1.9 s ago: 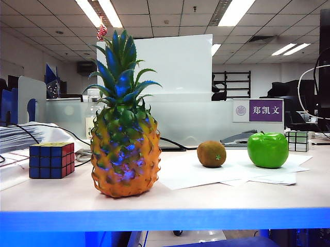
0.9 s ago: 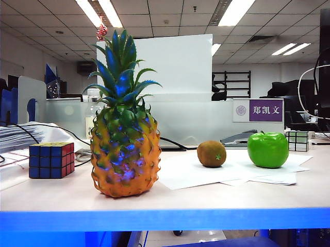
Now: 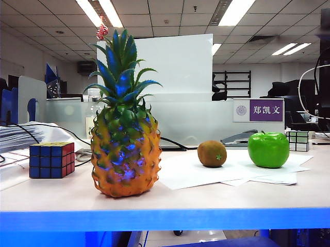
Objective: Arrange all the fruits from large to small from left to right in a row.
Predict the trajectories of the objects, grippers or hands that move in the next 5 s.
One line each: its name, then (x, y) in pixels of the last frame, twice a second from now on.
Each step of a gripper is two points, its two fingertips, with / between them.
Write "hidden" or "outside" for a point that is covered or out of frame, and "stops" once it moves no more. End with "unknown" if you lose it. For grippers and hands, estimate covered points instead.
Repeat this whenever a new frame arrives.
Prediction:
brown kiwi: (212, 154) (212, 154) (212, 154) (212, 154) (212, 154) (209, 153) (206, 144) (252, 97) (306, 115) (329, 160) (329, 171)
robot's right gripper: (313, 31)/(314, 32) (191, 96)/(222, 96) (189, 140)/(220, 134) (194, 148)/(225, 142) (195, 163)/(227, 158) (203, 161)/(220, 159) (202, 155)/(216, 153) (233, 98)/(249, 96) (317, 130)/outside (325, 170)/outside outside

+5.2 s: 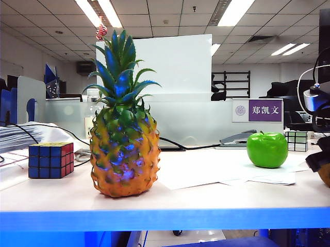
green apple: (268, 150) (268, 150) (268, 150) (268, 150) (269, 150) (278, 150) (277, 145) (265, 121) (240, 135) (222, 154) (224, 163)
white paper sheets: (229, 168) (229, 168) (229, 168) (229, 168) (230, 168) (235, 169) stops
robot's right gripper: outside outside (298, 160)/outside (266, 125)/(306, 117) (246, 144)/(282, 137) (259, 148)/(295, 140) (262, 148)/(293, 142) (247, 103)/(276, 101) (200, 112)/(229, 113) (191, 146)/(220, 143) (197, 158)/(227, 151)

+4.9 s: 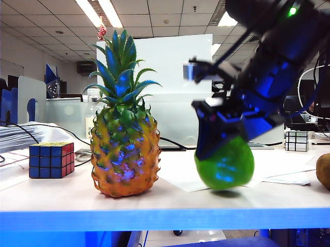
green apple: (225, 163) (222, 163) (227, 167) (230, 169) stops
robot's right gripper: (199, 157)/(229, 150) (196, 158)/(225, 151) (193, 155)/(231, 149) (188, 95)/(220, 94) outside outside outside (311, 8)/(312, 8) (312, 26)/(312, 27) (311, 34)/(312, 34) (325, 39)/(326, 40)

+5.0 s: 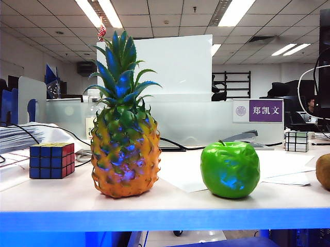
robot's right gripper: (329, 40)/(329, 41) outside outside outside stops

